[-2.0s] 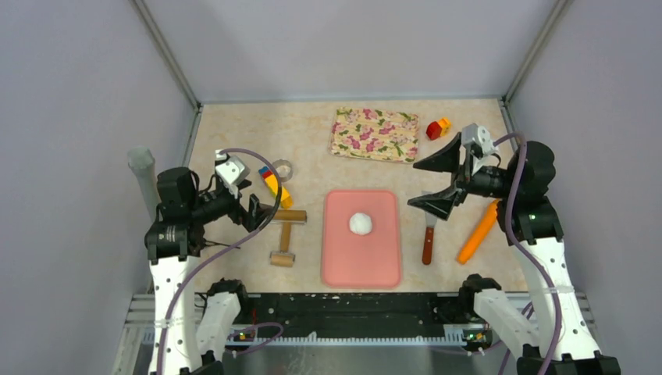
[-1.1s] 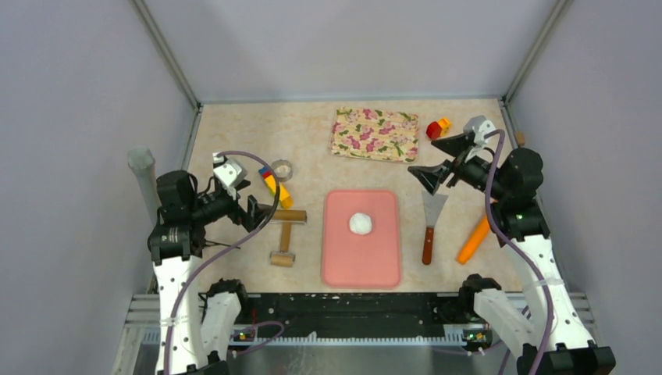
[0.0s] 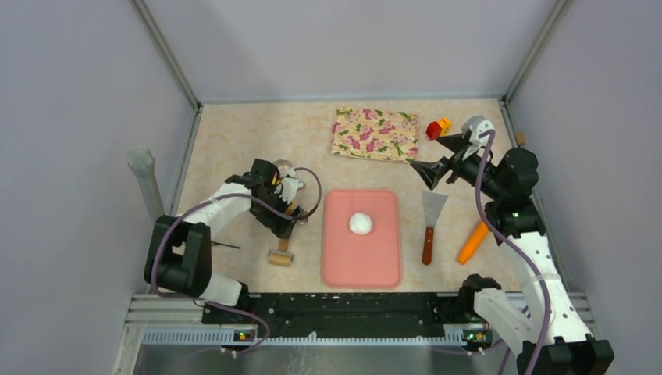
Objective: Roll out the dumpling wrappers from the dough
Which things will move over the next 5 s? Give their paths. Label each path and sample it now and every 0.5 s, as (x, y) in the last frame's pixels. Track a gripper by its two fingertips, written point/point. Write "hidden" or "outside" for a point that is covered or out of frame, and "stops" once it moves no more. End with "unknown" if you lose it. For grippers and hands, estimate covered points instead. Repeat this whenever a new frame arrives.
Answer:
wooden double-ended roller: (286, 236) (284, 233) (284, 237) (295, 187) (304, 142) (303, 133) (298, 138) (293, 143) (299, 137) (312, 127) (359, 150)
robot's left gripper: (270, 221)/(289, 237) (283, 229)/(290, 236) (284, 236)/(287, 239) (294, 196)/(297, 201) (310, 125)/(315, 126) (304, 135)/(307, 132) (293, 140)/(296, 136) (292, 143)/(295, 139) (291, 146)/(297, 138) (291, 127)/(302, 120) (288, 105)/(301, 132)
robot's right gripper: (412, 160)/(437, 138) (412, 162)/(437, 139) (411, 163)/(436, 140) (379, 170)/(389, 148) (361, 191)/(366, 163) (329, 181)/(338, 159) (301, 154)/(313, 139) (287, 163)/(296, 155) (292, 161)/(295, 158) (316, 141)/(319, 137) (370, 158)/(372, 153)

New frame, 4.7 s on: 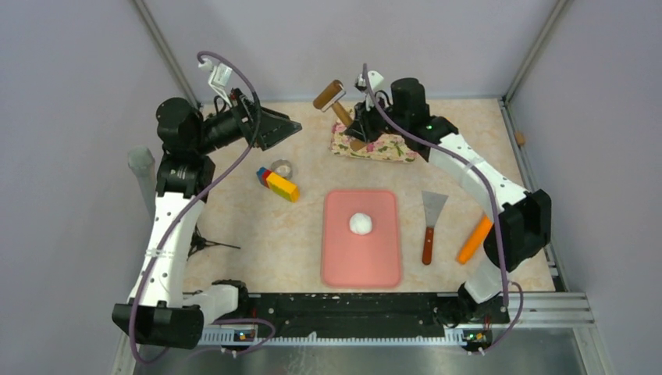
wooden double-ended roller: (344, 116) (372, 180) (380, 206) (382, 212) (385, 206) (386, 201) (380, 192) (362, 161) (345, 118) (352, 127) (357, 131)
robot's left gripper: (289, 116)/(300, 123) (321, 112)/(330, 147) (381, 175)/(381, 207) (376, 193)/(379, 215) (378, 190)/(381, 212) (382, 201)/(381, 209) (374, 186)/(374, 194) (360, 166)/(362, 172) (339, 119)/(340, 122) (346, 132)/(346, 134) (351, 137)/(352, 139)
robot's right gripper: (346, 131)/(349, 127) (387, 187)/(388, 180) (393, 225)/(392, 219) (395, 219)/(394, 214) (396, 214)/(396, 208) (398, 210)/(398, 204) (394, 198)/(395, 185) (396, 171)/(410, 143) (408, 135)/(411, 124) (368, 144)/(363, 129) (351, 134)/(350, 129)

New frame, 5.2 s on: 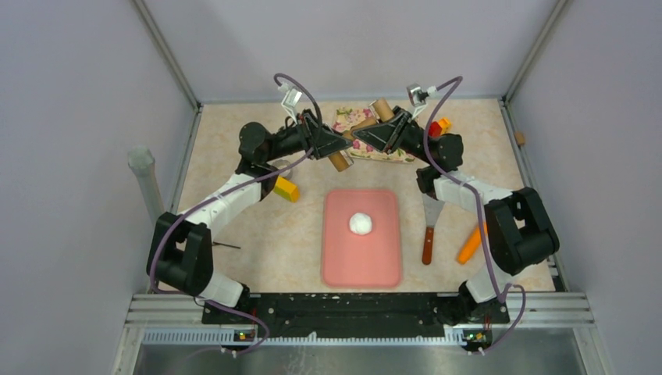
wooden double-ended roller: (358, 132) (392, 129) (425, 132) (438, 142) (437, 145) (435, 146) (434, 148) (431, 150) (427, 152) (404, 161) (364, 176)
pink mat: (361, 238) (361, 238) (361, 238) (361, 238) (361, 235) (360, 225) stops
white dough: (360, 224) (360, 224) (360, 224) (360, 224) (360, 220) (361, 211) stops
floral tray: (374, 135) (374, 135) (374, 135) (374, 135) (374, 135) (374, 135) (374, 135) (371, 136) (359, 138) stops
robot's left gripper: (352, 139)/(352, 141) (344, 131)/(350, 138) (332, 146)/(350, 162) (337, 169)/(350, 191) (339, 161)/(353, 183) (338, 155)/(354, 176) (321, 106)/(343, 122) (313, 121)/(329, 138) (299, 137)/(319, 153) (302, 146)/(325, 164) (312, 177)/(330, 191)
robot's right gripper: (352, 130)/(351, 128) (373, 121)/(375, 119) (420, 130)/(427, 124) (430, 142)/(437, 137) (430, 143)/(438, 138) (429, 145)/(437, 140) (427, 147)/(434, 142) (425, 149)/(432, 143) (424, 150)/(431, 145) (395, 158)/(401, 153) (357, 179)/(361, 174)

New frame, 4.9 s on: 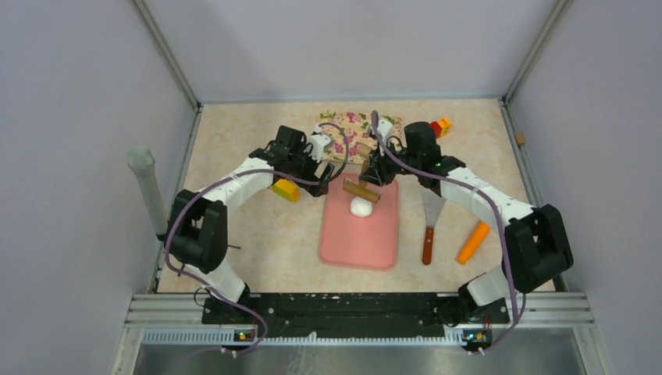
wooden double-ended roller: (364, 174) (363, 185) (365, 188) (367, 189) (366, 187) (364, 184) (356, 182) (348, 183) (348, 188) (349, 193) (348, 196)
pink mat: (360, 221) (360, 221) (360, 221) (359, 221) (353, 222) (348, 223) (342, 219) stops
white dough: (361, 206) (361, 206) (361, 207) (360, 207) (356, 208) (353, 209) (347, 206) stops
robot's left gripper: (309, 176)/(328, 192) (317, 186)/(334, 194) (326, 186)/(330, 187) (330, 188)/(330, 188) (331, 188)/(331, 188) (329, 186)/(329, 186) (320, 178)/(320, 178) stops
robot's right gripper: (359, 176)/(363, 171) (358, 189)/(362, 184) (360, 192)/(363, 186) (361, 195)/(364, 189) (361, 196)/(364, 189) (360, 192)/(363, 186) (352, 186)/(355, 181) (340, 186)/(343, 181) (341, 182)/(340, 175) (345, 200)/(343, 193) (343, 202)/(340, 195)

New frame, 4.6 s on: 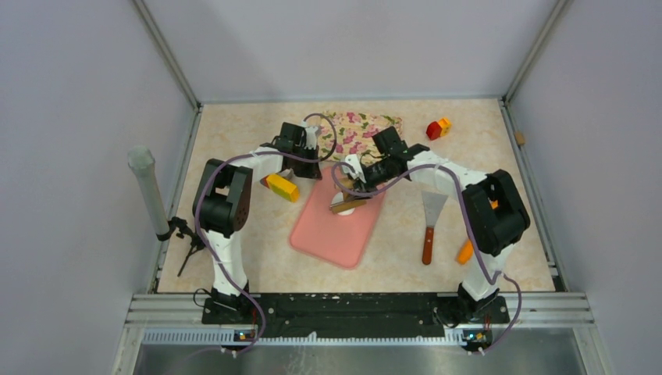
robot's right gripper: (344, 201)/(342, 194) (342, 203)/(340, 196) (342, 205)/(340, 198) (342, 206)/(340, 199) (343, 208)/(341, 201) (343, 209)/(341, 202) (344, 210)/(342, 203) (344, 211)/(342, 205) (346, 214)/(344, 207) (348, 218)/(346, 212) (343, 206)/(342, 200)

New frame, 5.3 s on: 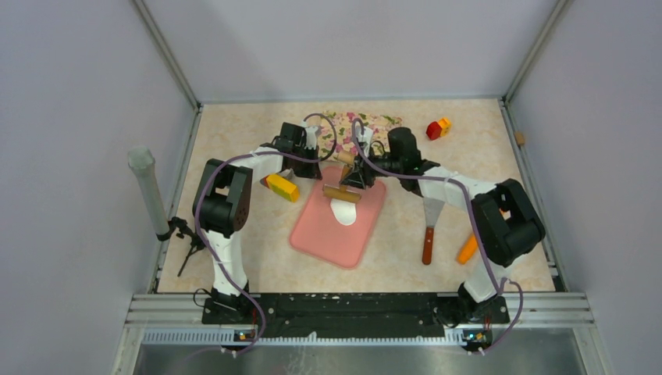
wooden double-ended roller: (344, 178) (344, 184) (344, 191) (343, 193) (342, 193) (341, 195) (340, 199) (340, 213) (349, 210) (352, 195) (351, 195)
robot's right gripper: (340, 181)/(342, 176) (343, 192)/(345, 187) (342, 195)/(344, 190) (339, 197)/(341, 192) (338, 198)/(341, 193) (337, 201)/(339, 196) (335, 204)/(337, 198) (336, 225)/(337, 219) (346, 216)/(348, 212) (347, 193)/(350, 189) (345, 199)/(348, 195)

